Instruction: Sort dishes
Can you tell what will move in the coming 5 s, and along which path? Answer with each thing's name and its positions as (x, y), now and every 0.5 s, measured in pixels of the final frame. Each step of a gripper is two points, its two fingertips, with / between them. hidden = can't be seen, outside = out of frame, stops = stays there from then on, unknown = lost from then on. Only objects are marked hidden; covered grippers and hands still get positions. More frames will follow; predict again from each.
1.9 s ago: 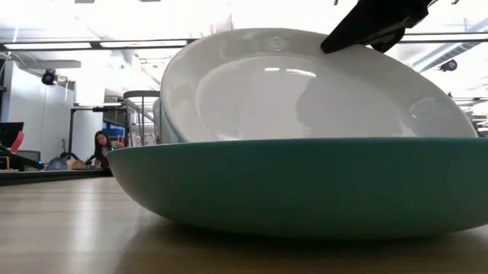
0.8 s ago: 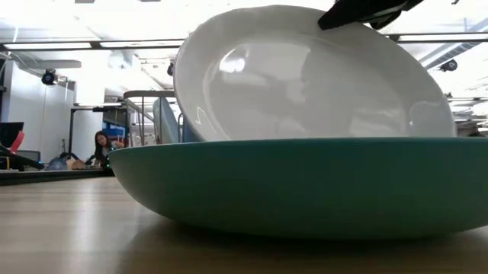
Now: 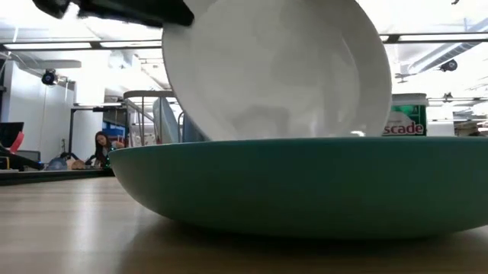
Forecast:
white plate: (277, 59) (268, 34) (271, 37) (272, 36) (273, 35) (301, 22) (335, 6) (331, 2) (302, 16) (281, 37) (278, 65)
robot's left gripper: (175, 23)/(187, 19) (187, 25)/(205, 20) (202, 4)/(207, 2) outside outside outside outside outside outside outside (161, 8)/(163, 18)
robot's right gripper: outside outside outside outside (319, 1)/(314, 8) outside outside outside outside (286, 7)/(284, 6) (282, 47)/(279, 46)

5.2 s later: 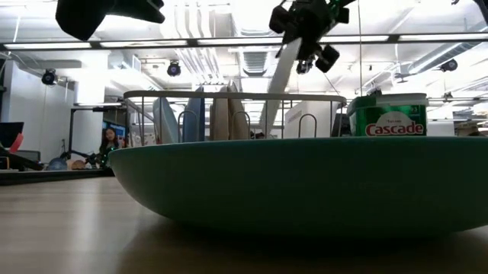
white plate: (280, 87) (280, 98) (275, 111) (274, 119) (274, 117) (282, 120) (283, 123) stops
robot's right gripper: (282, 56)/(279, 54) (282, 62)/(279, 59) (273, 75)/(270, 72) (270, 84)/(267, 81) (271, 82)/(269, 80) (278, 86)/(275, 84) (276, 89)/(274, 87) (276, 95)/(273, 93) stops

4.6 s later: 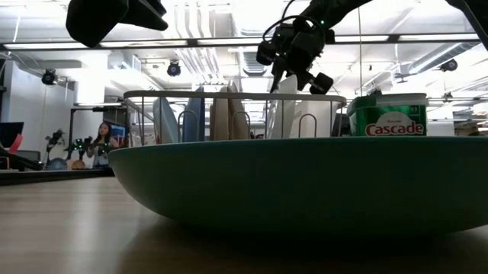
white plate: (282, 124) (283, 124) (283, 125) (284, 125) (279, 124) (273, 123) (270, 124) (256, 125) stops
robot's left gripper: (164, 16)/(166, 27) (164, 16)/(166, 27) (164, 16)/(166, 27) (164, 16)/(166, 27) (164, 16)/(166, 27) (164, 16)/(166, 27) (164, 16)/(165, 26) (167, 8)/(169, 19) outside outside (164, 31)/(161, 13)
robot's right gripper: (277, 96)/(271, 92) (279, 97)/(269, 92) (281, 97)/(269, 92) (283, 101)/(271, 97) (276, 93)/(265, 87) (271, 91)/(262, 86) (282, 99)/(274, 95) (293, 82)/(290, 80) (294, 68)/(294, 68) (313, 78)/(313, 78) (378, 69)/(378, 69)

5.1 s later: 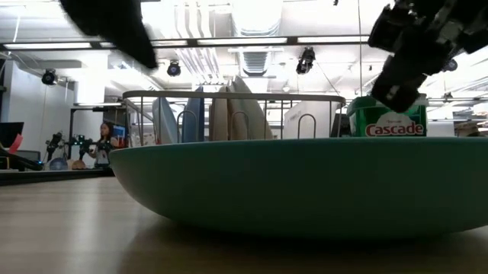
green plate: (319, 186) (319, 186) (328, 183) (361, 177) (426, 133) (427, 17) (367, 25) (308, 33) (261, 38) (264, 33) (255, 24)
robot's left gripper: (153, 65)/(150, 53) (130, 142)/(124, 140) (143, 156)/(137, 155) (161, 148)/(158, 146) (169, 35)/(164, 27) outside outside (169, 21)/(170, 31) (157, 31)/(161, 38) (162, 21)/(167, 27) (161, 22)/(165, 30)
robot's right gripper: (378, 81)/(378, 81) (399, 141)/(399, 148) (374, 175)/(378, 193) (364, 187)/(364, 194) (382, 145)/(382, 145) (354, 16)/(354, 16) outside (299, 10)/(299, 10) (279, 4)/(279, 4) outside outside

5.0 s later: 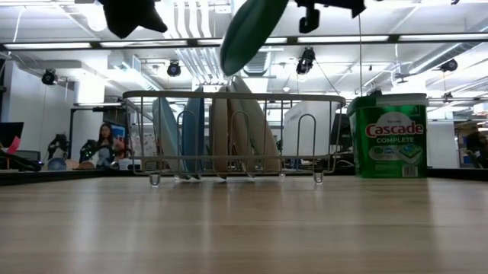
green plate: (255, 24) (239, 27) (271, 30) (291, 49) (293, 91) (294, 111) (292, 118) (290, 116) (290, 116) (293, 128) (298, 144)
robot's left gripper: (161, 22)/(165, 30) (147, 43)/(149, 50) (154, 34)/(157, 41) (173, 32)/(177, 40) (174, 34)/(177, 42) stops
robot's right gripper: outside outside outside (301, 0)/(301, 0) (292, 39)/(292, 39) (286, 67)/(286, 67) (282, 73)/(281, 72) (281, 66)/(280, 65) (274, 74)/(273, 74) (274, 73)/(272, 70) (277, 76)/(270, 67)

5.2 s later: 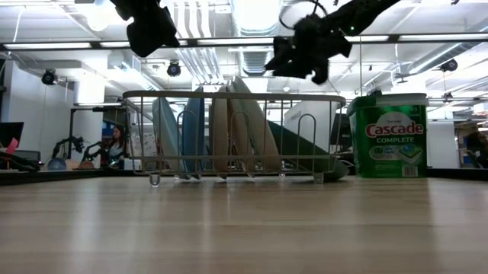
robot's right gripper: (272, 72)/(266, 67) (259, 102)/(255, 99) (254, 122)/(251, 121) (252, 125)/(250, 124) (250, 119)/(250, 119) (249, 120)/(247, 119) (247, 124)/(242, 121) (246, 125)/(242, 122) (244, 125)/(243, 124) (245, 109)/(245, 109) (251, 115)/(248, 113)

